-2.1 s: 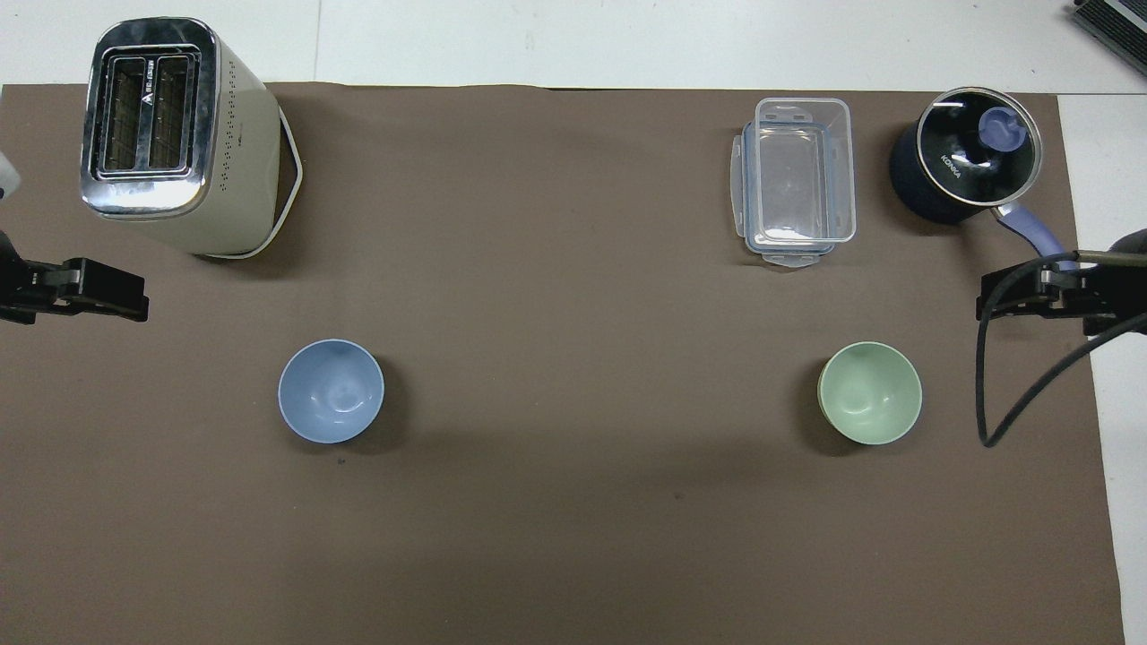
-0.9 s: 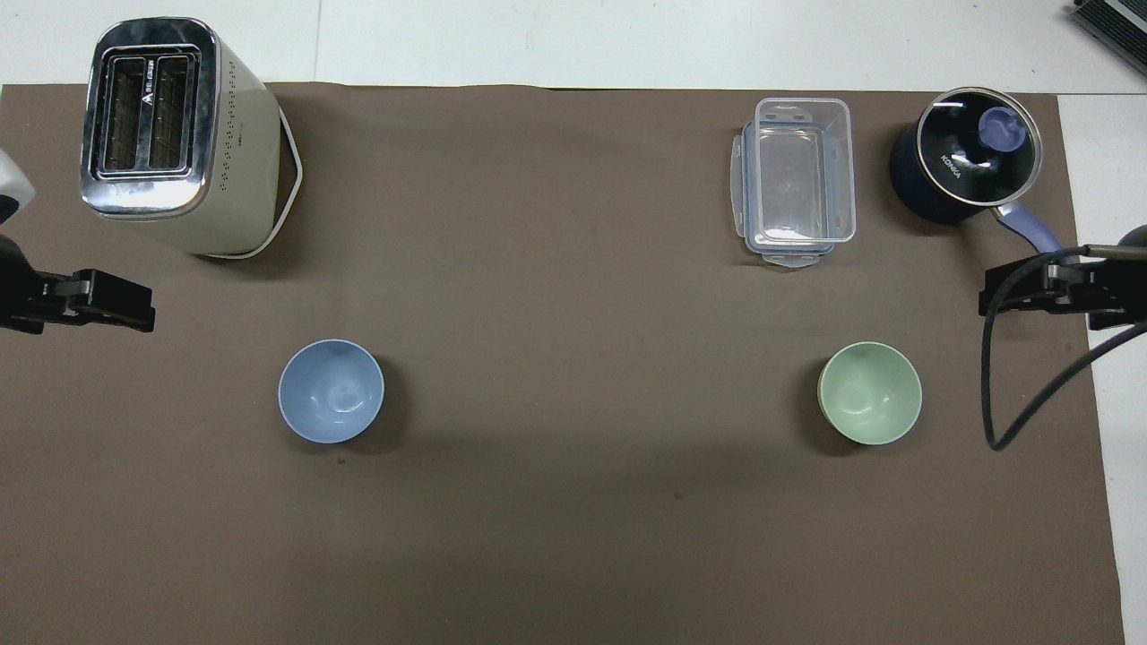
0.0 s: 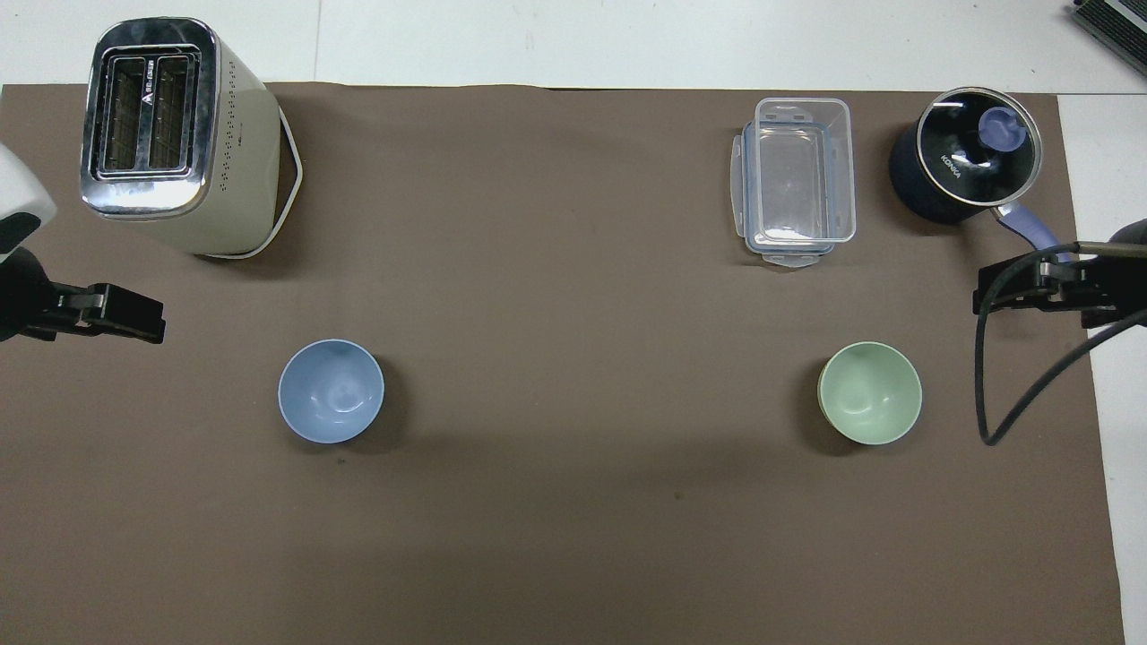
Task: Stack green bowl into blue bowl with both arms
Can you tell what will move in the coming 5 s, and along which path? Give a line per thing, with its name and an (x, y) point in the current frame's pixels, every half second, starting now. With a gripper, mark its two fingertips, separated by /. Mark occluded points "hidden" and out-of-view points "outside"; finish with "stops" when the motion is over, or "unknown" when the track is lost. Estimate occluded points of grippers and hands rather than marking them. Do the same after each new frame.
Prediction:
blue bowl: (330, 391) (330, 391) (330, 391) (330, 391) (330, 391) (330, 391) (330, 391) (330, 391) (342, 391) (349, 385) (343, 369)
robot's left gripper: (148, 328)/(45, 327) (155, 334)/(55, 330) (162, 336)/(63, 332) (171, 337)/(74, 332) (212, 341)/(122, 334) (277, 361)/(203, 352) (315, 389)/(249, 380) (332, 394)/(270, 385) (326, 392)/(300, 388) (309, 378)/(305, 378) (288, 358)/(284, 358)

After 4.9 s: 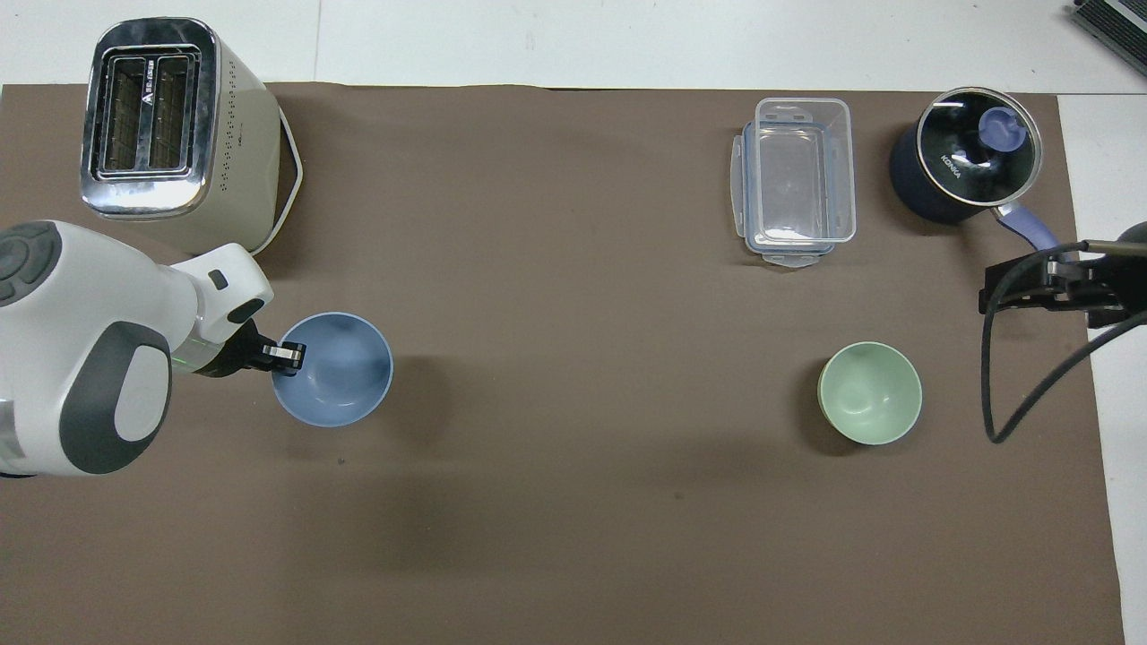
blue bowl: (333, 369) (409, 371) (536, 399) (579, 438) stops
green bowl: (869, 392) (869, 392) (869, 392) (869, 392) (869, 392) (869, 392) (869, 392) (869, 392) (869, 392) (869, 392) (843, 389)
robot's left gripper: (288, 361)/(283, 361) (358, 367)/(354, 367) (488, 396)/(483, 396) (536, 437)/(531, 437) (544, 416)/(490, 422) (417, 330)/(349, 341) (240, 286)/(160, 289) (151, 272)/(55, 274) (116, 301)/(11, 302) stops
robot's right gripper: (1092, 314)/(988, 301) (1094, 314)/(989, 301) (1096, 314)/(991, 301) (1093, 307)/(990, 293) (1071, 322)/(974, 309) (1014, 358)/(933, 355) (962, 384)/(893, 384) (956, 386)/(892, 387) (937, 388)/(890, 389) (918, 388)/(897, 388) (903, 382)/(900, 382)

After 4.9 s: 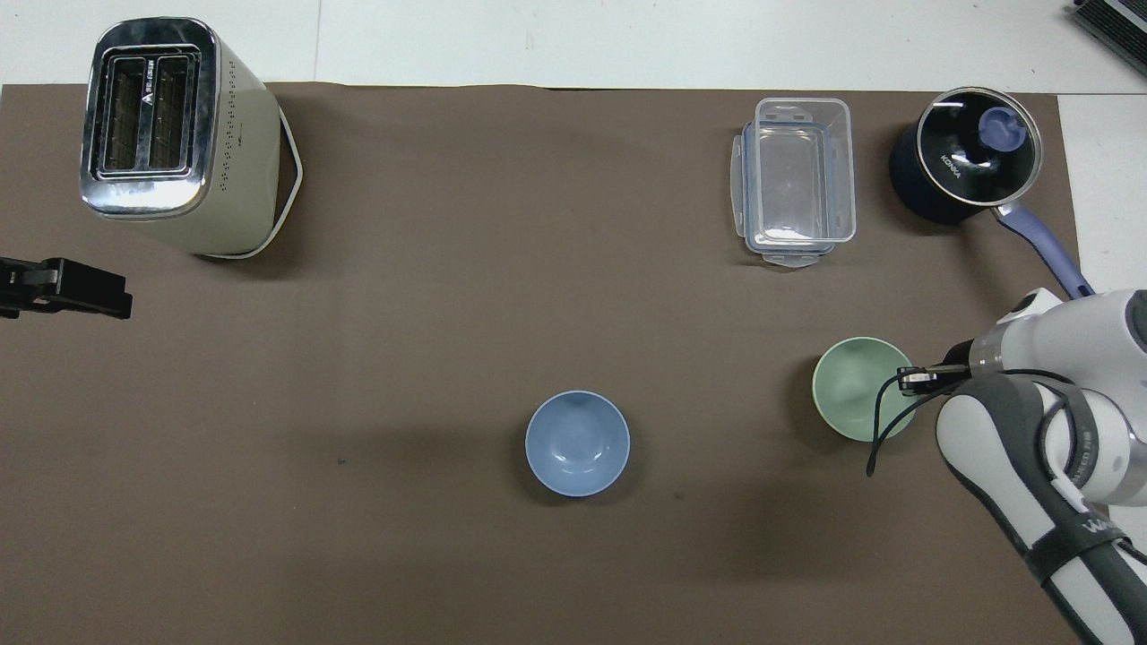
green bowl: (864, 389) (790, 390) (665, 406) (589, 429) (582, 436) stops
robot's right gripper: (910, 386)/(908, 386) (843, 386)/(841, 386) (720, 403)/(717, 403) (640, 429)/(637, 429) (635, 434)/(632, 434) (633, 434)/(630, 434) (633, 436)/(622, 437) (656, 416)/(594, 420) (769, 342)/(693, 334) (942, 294)/(858, 276) (1071, 305)/(967, 285)

